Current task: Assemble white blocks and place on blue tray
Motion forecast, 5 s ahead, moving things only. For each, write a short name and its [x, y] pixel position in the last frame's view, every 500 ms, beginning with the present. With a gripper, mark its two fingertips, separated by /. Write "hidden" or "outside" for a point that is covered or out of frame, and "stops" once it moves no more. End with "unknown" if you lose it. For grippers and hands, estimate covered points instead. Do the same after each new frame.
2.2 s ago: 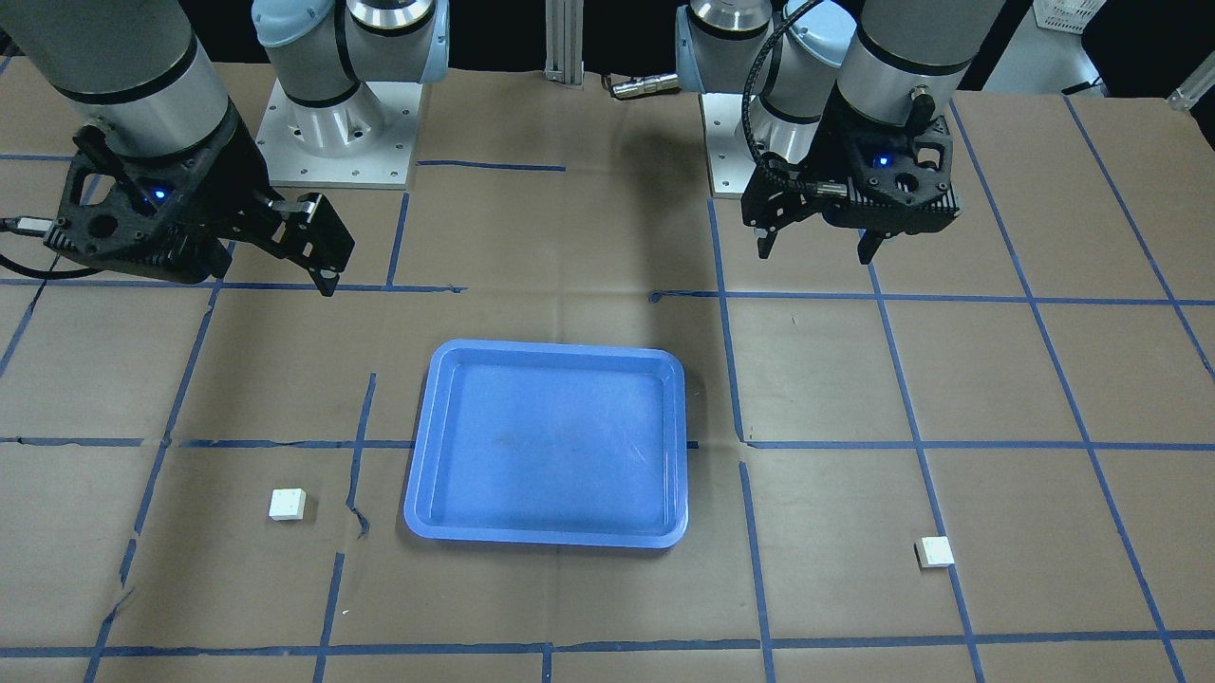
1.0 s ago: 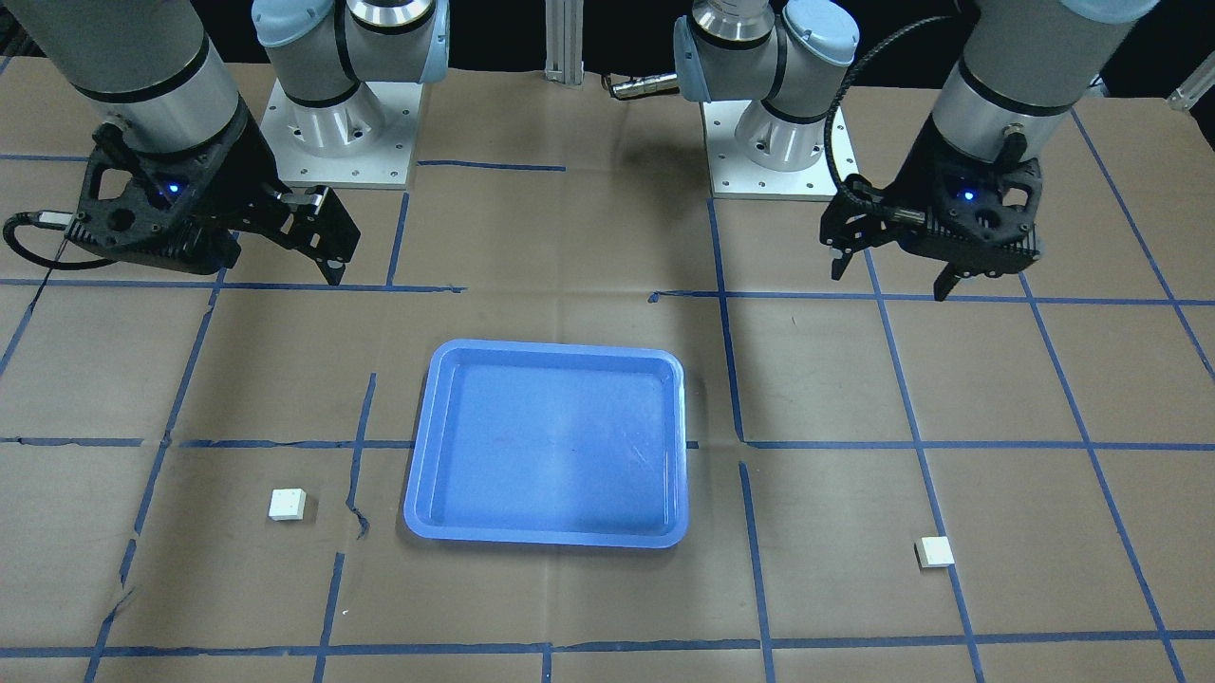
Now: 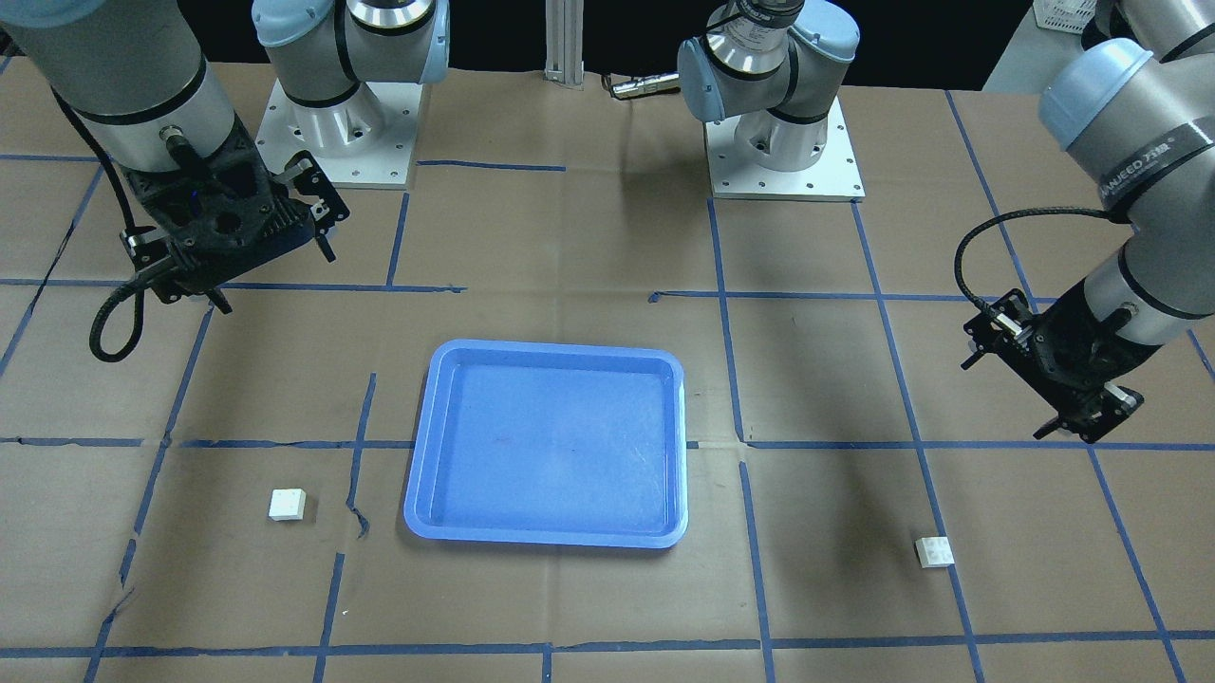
small white block: [934, 552] [934, 552] [934, 552] [934, 552] [934, 552] [934, 550] [915, 540] [805, 502] [695, 464] [608, 437] [572, 432]
robot's left gripper: [1034, 428]/[968, 367] [1026, 487]/[985, 415] [990, 553]/[953, 480] [960, 578]/[928, 508] [955, 578]/[926, 513] [944, 569]/[924, 521] [944, 557]/[932, 531] [867, 533]/[861, 505] [707, 474]/[709, 446] [609, 448]/[611, 422] [572, 446]/[573, 421]
robot's right gripper: [324, 258]/[229, 303] [235, 286]/[163, 361] [194, 336]/[160, 424] [201, 391]/[186, 477] [223, 438]/[210, 519] [262, 466]/[247, 542] [288, 475]/[271, 549] [286, 473]/[272, 543] [297, 460]/[287, 527] [299, 458]/[289, 526] [295, 472]/[286, 528]

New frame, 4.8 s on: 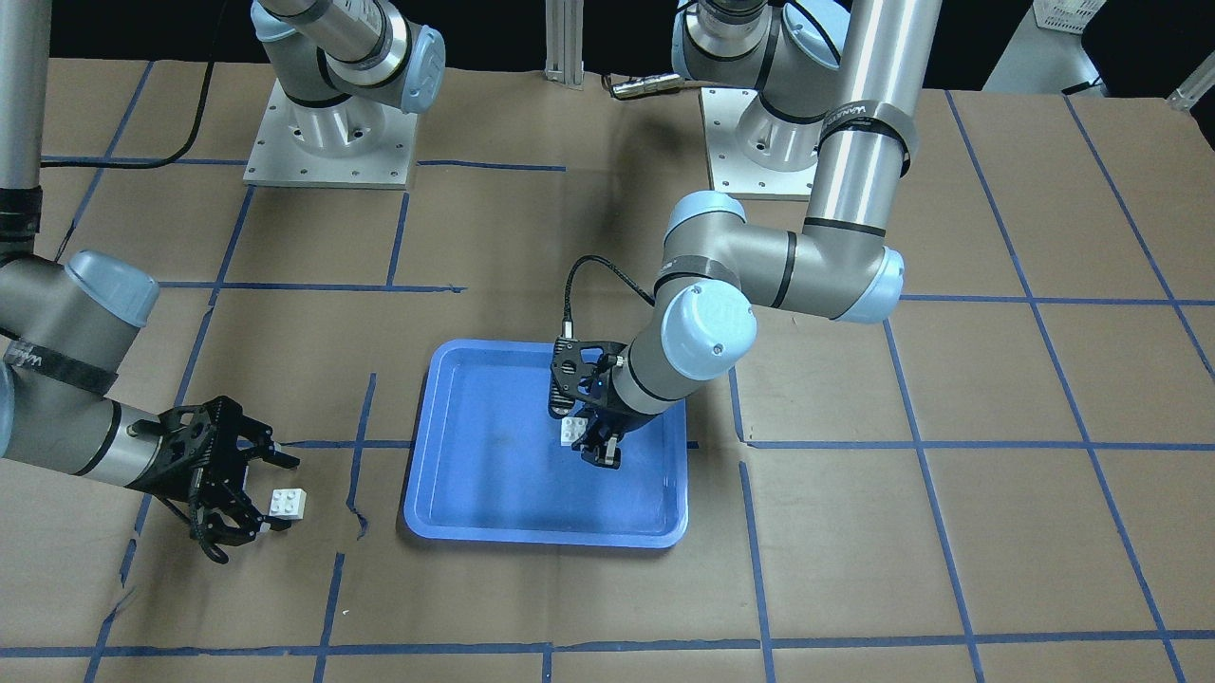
small white block: [287, 505] [286, 502] [282, 498] [271, 487] [321, 464] [417, 433] [483, 422] [520, 431] [532, 433] stops
robot's left gripper: [581, 445]/[582, 420] [571, 447]/[572, 422] [575, 455]/[576, 403] [608, 419]/[605, 354] [672, 350]/[656, 280] [749, 297]/[701, 229] [812, 271]/[732, 230] [825, 262]/[736, 242] stops
robot's right gripper: [297, 467]/[288, 526] [295, 481]/[289, 523] [289, 495]/[283, 522] [266, 497]/[258, 526] [315, 436]/[309, 465] [430, 410]/[425, 437] [508, 404]/[502, 428] [534, 421]/[529, 444] [540, 423]/[537, 446] stops

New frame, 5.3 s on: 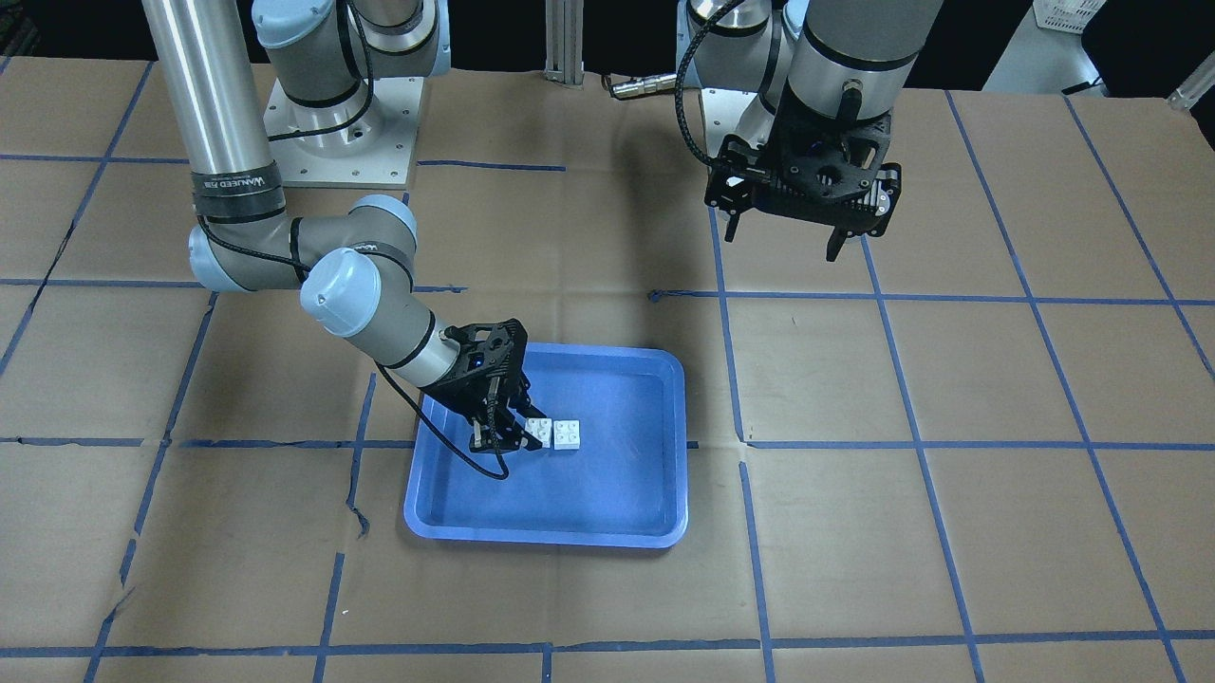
robot's right gripper: [544, 423]/[540, 446] [551, 418]/[548, 441] [551, 419]/[548, 442] [552, 416]/[548, 443] [550, 402]/[540, 462] [548, 412]/[529, 475] [517, 388]/[486, 452] [465, 371]/[407, 427] [391, 332]/[311, 365] [338, 308]/[243, 327] [322, 282]/[218, 278]

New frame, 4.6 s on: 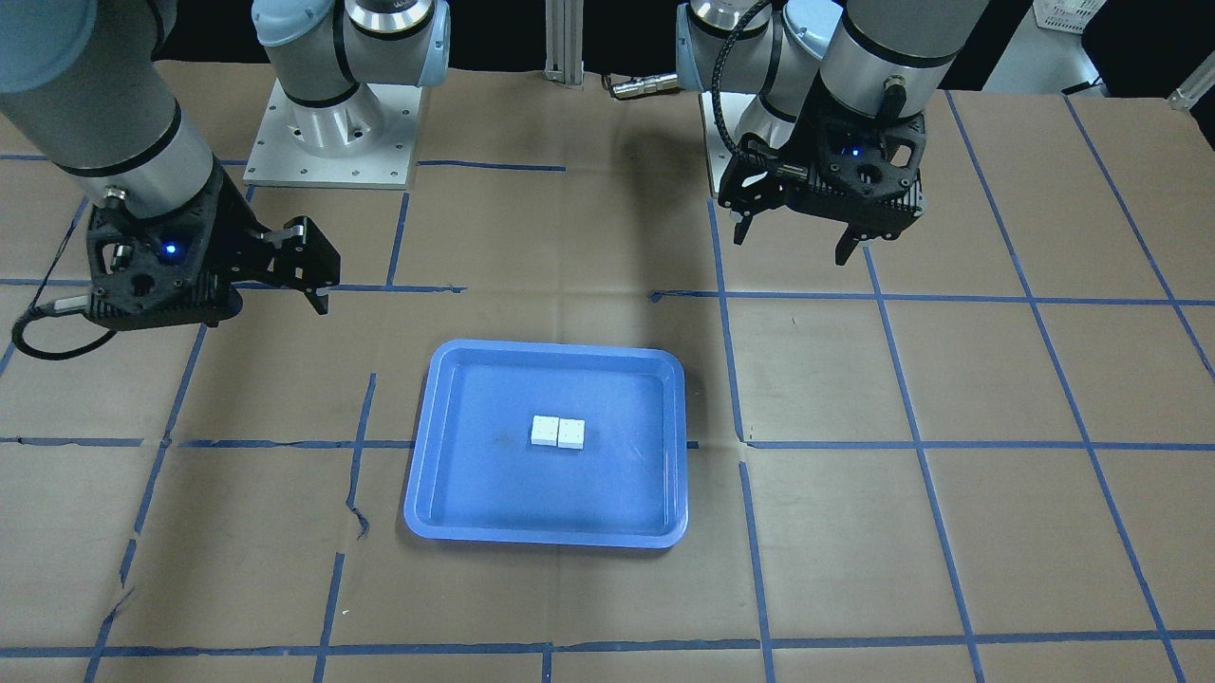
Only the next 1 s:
robot's right gripper: [324, 305]/[225, 317] [332, 276]/[228, 272] [331, 273]/[226, 276]

